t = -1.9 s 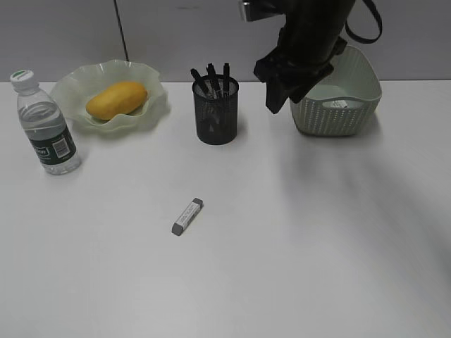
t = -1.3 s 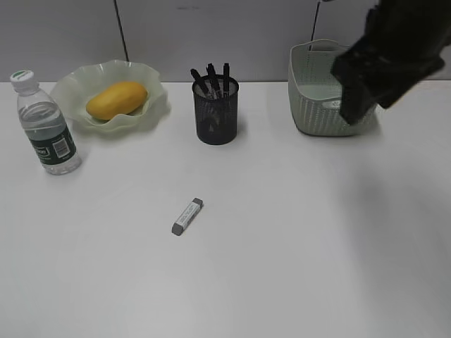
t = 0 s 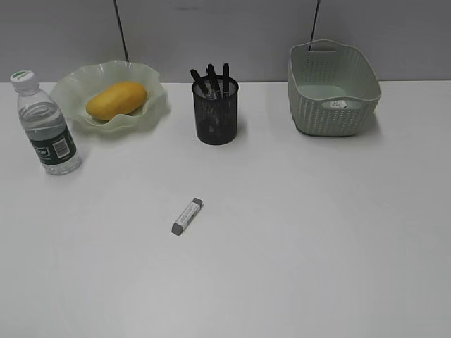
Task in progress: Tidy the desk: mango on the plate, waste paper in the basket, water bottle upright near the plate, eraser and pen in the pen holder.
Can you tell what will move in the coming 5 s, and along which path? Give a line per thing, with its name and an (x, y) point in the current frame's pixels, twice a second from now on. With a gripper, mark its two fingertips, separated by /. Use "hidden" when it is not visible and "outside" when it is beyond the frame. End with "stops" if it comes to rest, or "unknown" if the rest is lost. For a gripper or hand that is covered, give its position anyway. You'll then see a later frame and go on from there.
grey and white eraser: (187, 216) (187, 216) (187, 216) (187, 216) (187, 216) (187, 216) (187, 216) (187, 216) (188, 195) (198, 129) (208, 64)
robot's left gripper: outside outside outside (19, 105)/(46, 103) (140, 138)/(169, 145) (158, 179)/(185, 190) (166, 201)/(192, 213) (172, 204)/(195, 214) (177, 212)/(187, 216) (190, 179)/(199, 183) (204, 57)/(213, 59)

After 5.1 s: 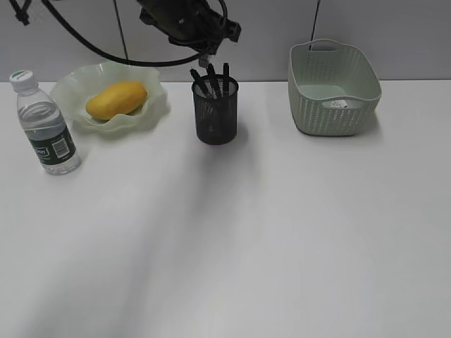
grey and white eraser: (211, 48) (217, 80) hidden hidden hidden hidden hidden hidden hidden hidden hidden
robot's left gripper: (204, 47)/(213, 49) (212, 72)/(221, 73) (197, 71)/(219, 75) (154, 71)/(179, 78) (109, 42)/(149, 52) outside/(14, 145) outside outside stops

